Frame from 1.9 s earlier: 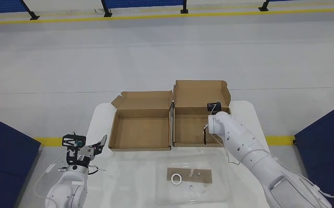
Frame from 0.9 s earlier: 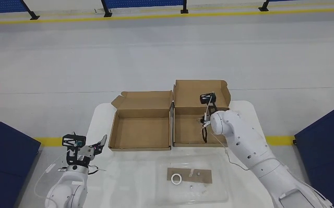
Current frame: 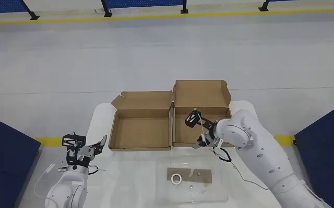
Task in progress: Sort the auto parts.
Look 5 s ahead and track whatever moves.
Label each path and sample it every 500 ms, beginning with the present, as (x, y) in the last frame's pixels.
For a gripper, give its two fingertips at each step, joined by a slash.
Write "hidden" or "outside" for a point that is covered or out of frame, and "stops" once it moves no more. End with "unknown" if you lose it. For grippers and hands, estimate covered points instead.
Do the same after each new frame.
robot's right gripper: (193, 148)/(209, 126) (193, 155)/(208, 131) (193, 172)/(199, 140) (192, 180)/(195, 147) (200, 190)/(199, 156) (202, 194)/(200, 159) (203, 196)/(200, 162) (202, 197)/(199, 163) (199, 193)/(199, 161) (198, 192)/(199, 161) (198, 186)/(200, 165)

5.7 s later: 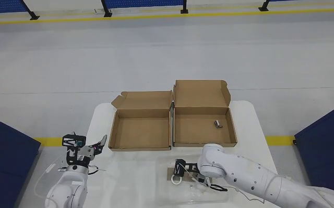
small silver metal fitting: hidden hidden hidden hidden hidden (191, 178) (189, 186) (186, 188) (182, 190) (182, 189) (194, 181)
robot's right gripper: (199, 178)/(199, 170) (199, 174)/(199, 174) (200, 177)/(200, 176) (195, 176)/(195, 175) (198, 175)/(198, 174) (191, 179)/(191, 178) (190, 185)/(190, 184) (187, 188)/(187, 188) (184, 189)/(184, 188) (184, 189)/(183, 188) (204, 178)/(203, 178)

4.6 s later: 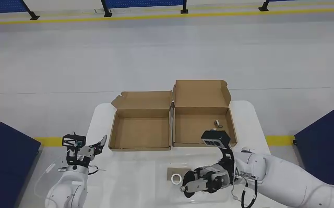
small silver metal fitting: (183, 189) (197, 179) (211, 169) (219, 171) (227, 172) (228, 176) (238, 156) (234, 152) (232, 155) (248, 150) (244, 153)
robot's right gripper: (186, 188)/(185, 187) (207, 173)/(206, 173) (216, 168)/(214, 169) (232, 164)/(230, 164) (235, 167)/(234, 167) (234, 177)/(232, 178) (239, 152)/(237, 152) (239, 152)/(238, 152) (237, 155)/(235, 156) (251, 148)/(249, 149) (250, 153)/(248, 154)

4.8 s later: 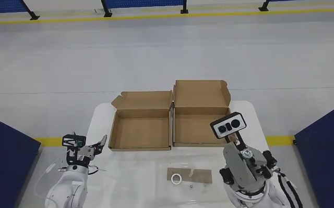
small silver metal fitting: (247, 153) (233, 154) (202, 158) (202, 153) (194, 141) hidden hidden hidden hidden hidden hidden
robot's right gripper: (250, 153)/(248, 154) (234, 156)/(232, 157) (205, 158)/(204, 158) (206, 153)/(205, 153) (194, 138)/(194, 138) (197, 136)/(198, 136) (193, 115)/(194, 114) (187, 120)/(187, 120) (186, 124)/(186, 123) (188, 122)/(188, 122) (194, 123)/(195, 123)

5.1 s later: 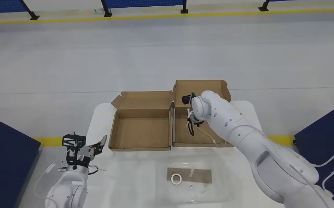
robot's right gripper: (194, 123)/(195, 123) (194, 123)/(195, 123) (203, 122)/(203, 122) (208, 123)/(208, 123) (208, 126)/(208, 126) (191, 121)/(214, 122) (184, 115)/(209, 114) (183, 117)/(208, 114) (180, 135)/(203, 125) (190, 169)/(212, 149) (190, 178)/(211, 156)

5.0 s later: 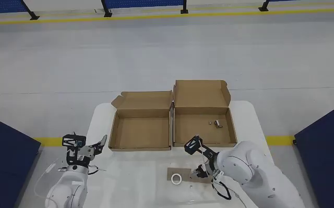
robot's right gripper: (190, 178)/(211, 156) (183, 189)/(203, 163) (183, 192)/(202, 166) (185, 198)/(203, 171) (185, 200)/(202, 173) (184, 200)/(199, 176) (188, 193)/(194, 182) (191, 187)/(191, 187) (192, 186)/(192, 186) (188, 186)/(188, 186) (189, 187)/(189, 186)

